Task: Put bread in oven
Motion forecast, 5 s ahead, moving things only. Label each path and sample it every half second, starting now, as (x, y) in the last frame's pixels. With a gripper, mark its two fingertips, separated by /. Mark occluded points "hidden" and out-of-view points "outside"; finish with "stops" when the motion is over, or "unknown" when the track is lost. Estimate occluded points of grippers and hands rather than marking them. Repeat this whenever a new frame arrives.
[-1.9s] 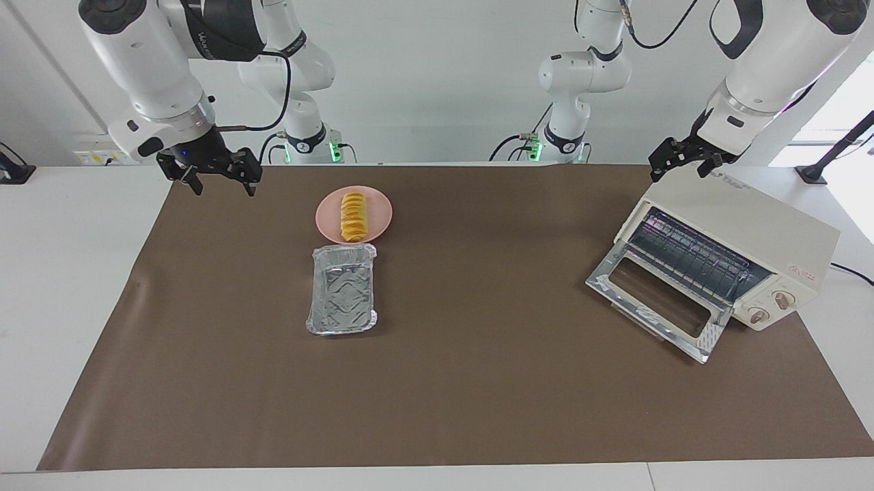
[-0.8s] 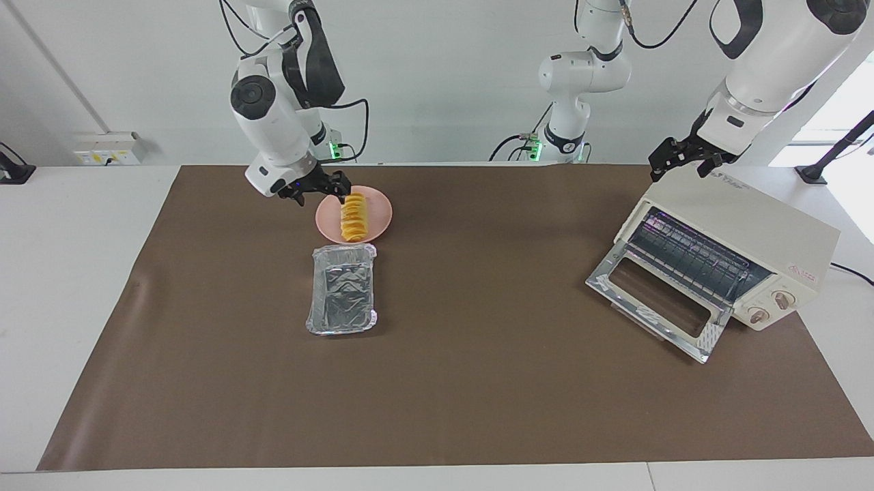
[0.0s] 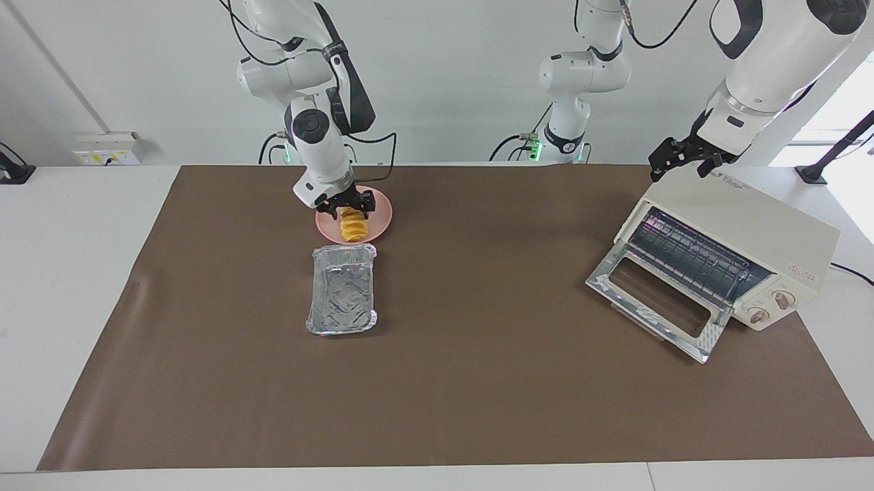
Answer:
yellow ridged bread loaf: (354, 217) (354, 217) (344, 210) (325, 242) (343, 273) (354, 290) (357, 293) (358, 295) (358, 295) (362, 296) (417, 283)
aluminium foil tray: (343, 289) (343, 289) (343, 289) (343, 289) (343, 289) (343, 289) (343, 289) (343, 289) (343, 289) (349, 291) (408, 279)
robot's right gripper: (336, 217)/(366, 217) (350, 219)/(355, 219) (341, 205)/(344, 205) (322, 239)/(325, 239) (338, 285)/(342, 285) (354, 287)/(357, 286) (335, 289)/(360, 287) (302, 290)/(340, 287) (306, 291)/(337, 290) (322, 293)/(324, 293) (369, 285)/(369, 285)

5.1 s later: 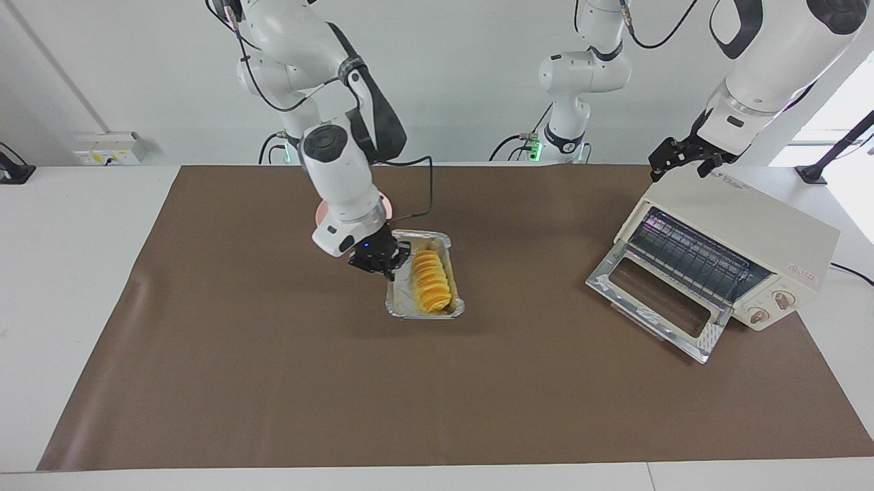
yellow ridged bread loaf: (430, 280) (509, 278) (519, 291) (519, 291) (519, 291) (519, 291) (519, 291) (519, 291) (516, 289) (552, 297) (645, 283)
aluminium foil tray: (422, 276) (502, 274) (512, 286) (512, 286) (512, 286) (512, 286) (512, 286) (511, 286) (511, 287) (548, 294) (641, 283)
robot's left gripper: (657, 178)/(701, 173) (657, 178)/(701, 173) (657, 178)/(701, 173) (656, 178)/(700, 174) (585, 200)/(630, 197) (486, 261)/(527, 263) (461, 282)/(499, 284) (455, 274)/(484, 275) (477, 279)/(478, 279) (512, 280)/(513, 280) (603, 283)/(603, 283)
robot's right gripper: (386, 280)/(387, 280) (473, 278)/(474, 277) (480, 285)/(486, 285) (430, 274)/(468, 270) (297, 240)/(345, 232) (242, 200)/(290, 196) (220, 202)/(267, 199) stops

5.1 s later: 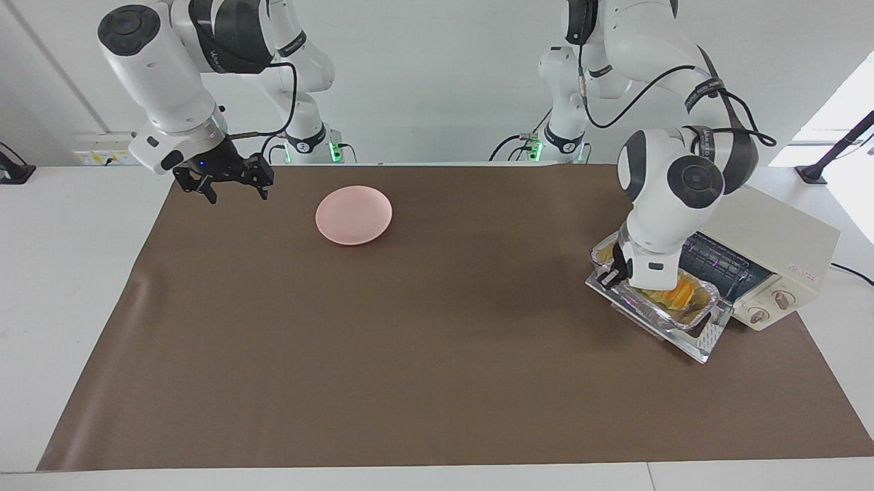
yellow ridged bread loaf: (660, 281) (683, 269) (690, 256) (692, 249) stops
aluminium foil tray: (655, 281) (680, 271) (687, 259) (690, 252) stops
robot's left gripper: (613, 283)/(614, 283) (648, 280)/(649, 279) (660, 269)/(660, 268) (661, 259)/(661, 258) (656, 255)/(657, 254) (652, 266)/(668, 249) (665, 277)/(693, 250) (663, 252)/(700, 234) (665, 194)/(709, 188) (654, 185)/(697, 182) (667, 186)/(709, 186)

